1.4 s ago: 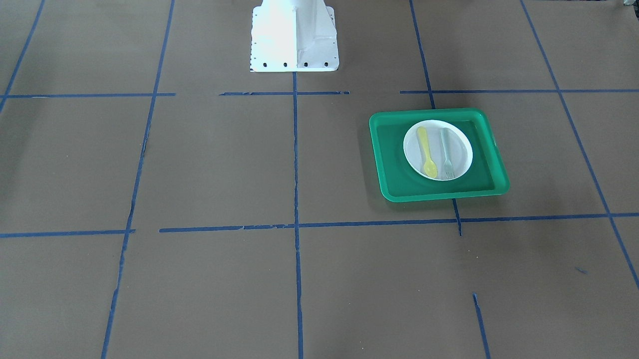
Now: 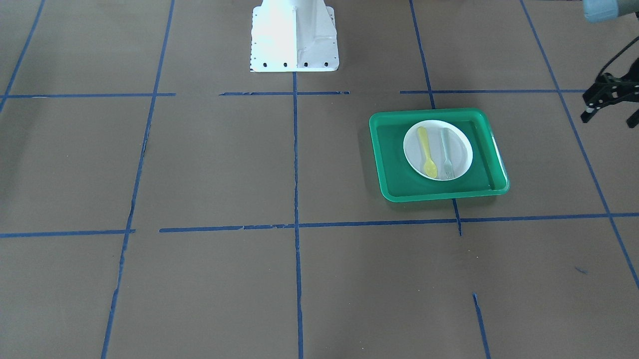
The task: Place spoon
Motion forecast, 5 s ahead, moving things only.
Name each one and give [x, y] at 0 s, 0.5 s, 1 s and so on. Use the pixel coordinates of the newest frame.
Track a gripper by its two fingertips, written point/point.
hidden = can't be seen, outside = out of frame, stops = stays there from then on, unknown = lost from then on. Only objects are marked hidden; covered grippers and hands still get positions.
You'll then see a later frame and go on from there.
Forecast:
yellow plastic spoon: [427, 155] [427, 155] [427, 155] [427, 155] [425, 155] [428, 156] [425, 157] [414, 159] [406, 160] [399, 160] [393, 160]
robot's left gripper: [627, 125]/[585, 120] [501, 133]/[465, 131] [459, 148]/[428, 147] [444, 149]/[420, 149] [434, 149]/[416, 150] [429, 150]/[423, 150] [435, 150]/[429, 151] [421, 153]/[415, 154] [401, 151]/[395, 152] [407, 146]/[384, 149] [468, 151]/[433, 150]

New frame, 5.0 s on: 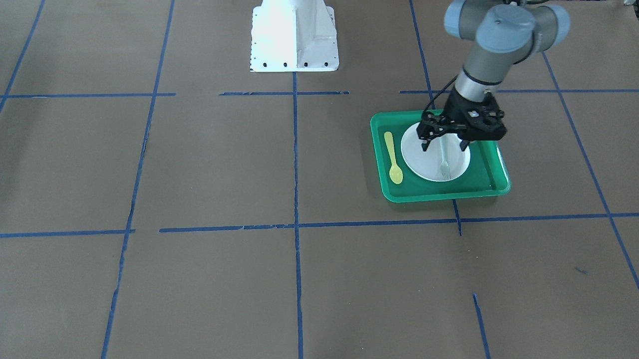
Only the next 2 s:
robot's left gripper: [460, 150]/[425, 150] [614, 145]/[571, 142] outside outside outside

